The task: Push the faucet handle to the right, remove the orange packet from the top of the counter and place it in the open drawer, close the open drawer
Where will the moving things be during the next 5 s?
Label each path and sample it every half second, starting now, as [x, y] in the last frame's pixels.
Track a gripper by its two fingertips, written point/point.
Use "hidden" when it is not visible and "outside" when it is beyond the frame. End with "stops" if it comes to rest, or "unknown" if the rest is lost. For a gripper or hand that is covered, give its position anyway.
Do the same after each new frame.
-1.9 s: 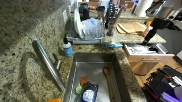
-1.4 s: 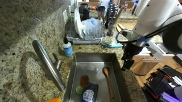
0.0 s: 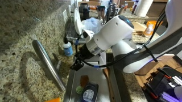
gripper: [75, 56]/[71, 68] [70, 54]/[66, 64] [65, 56]/[60, 66] [61, 51]/[55, 60] [61, 50]/[55, 60] [60, 37]/[53, 45] [60, 38]/[52, 46] [62, 25]/[54, 34] [81, 15]/[74, 24] [88, 16]/[82, 25] [114, 15]/[108, 24]

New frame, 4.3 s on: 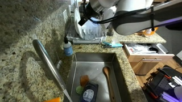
gripper: [87, 15]/[80, 23] [100, 16]/[94, 25] [125, 15]/[119, 25] [131, 15]/[124, 24] [156, 5]/[146, 14] [157, 6]/[146, 15] [170, 12]/[157, 18] [168, 13]/[155, 18] [169, 13]/[157, 15] [159, 16]/[149, 16] [153, 16]/[147, 13]

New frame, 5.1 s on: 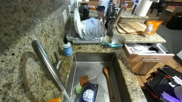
orange packet: [152, 28] [152, 28] [152, 28] [152, 28] [152, 28] [152, 28] [151, 28] [151, 25] [158, 20] [161, 24] [163, 29]
gripper: [157, 16]/[151, 14] [160, 17]/[154, 15] [167, 17]/[160, 15] [157, 21]/[151, 19] [157, 24]/[151, 22] [155, 26]/[150, 25] [153, 27]/[151, 27] [152, 23]/[152, 23] [159, 17]/[159, 17] [166, 20]/[166, 20] [163, 26]/[163, 26]

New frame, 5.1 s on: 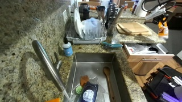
orange packet: [163, 29] [163, 29] [159, 32] [157, 34] [157, 35] [157, 37] [157, 38] [157, 40] [155, 41] [154, 43] [154, 44]
gripper: [163, 26]/[163, 26] [163, 25]/[163, 25] [155, 31]/[155, 31] [155, 31]/[155, 31] [155, 35]/[155, 35] [152, 34]/[152, 34] [151, 34]/[151, 34] [151, 37]/[151, 37] [150, 38]/[150, 38] [151, 36]/[149, 40] [151, 35]/[147, 43]

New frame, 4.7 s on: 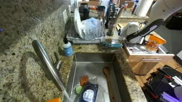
orange packet: [154, 44] [154, 44] [154, 44] [154, 44] [154, 44] [154, 44] [155, 44] [155, 45] [155, 46] [156, 47] [157, 49]
gripper: [151, 35]/[148, 42] [151, 35]/[147, 43] [161, 29]/[154, 37] [174, 26]/[164, 33] [169, 29]/[163, 33] [170, 29]/[163, 34] [162, 32]/[156, 39] [164, 29]/[160, 37] [166, 26]/[163, 35] [166, 26]/[163, 35] [161, 30]/[160, 39]

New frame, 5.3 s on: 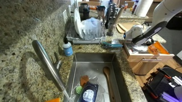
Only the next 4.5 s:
orange packet: [157, 49] [157, 49] [157, 49] [157, 51] [157, 52] [157, 52] [157, 52] [157, 52] [154, 51] [149, 50]
gripper: [157, 33]/[157, 41] [156, 31]/[155, 40] [162, 33]/[157, 41] [165, 42]/[156, 49] [172, 42]/[160, 46] [177, 46]/[164, 48] outside/[173, 50] outside/[174, 49] [177, 50]/[165, 54] [169, 54]/[157, 55]

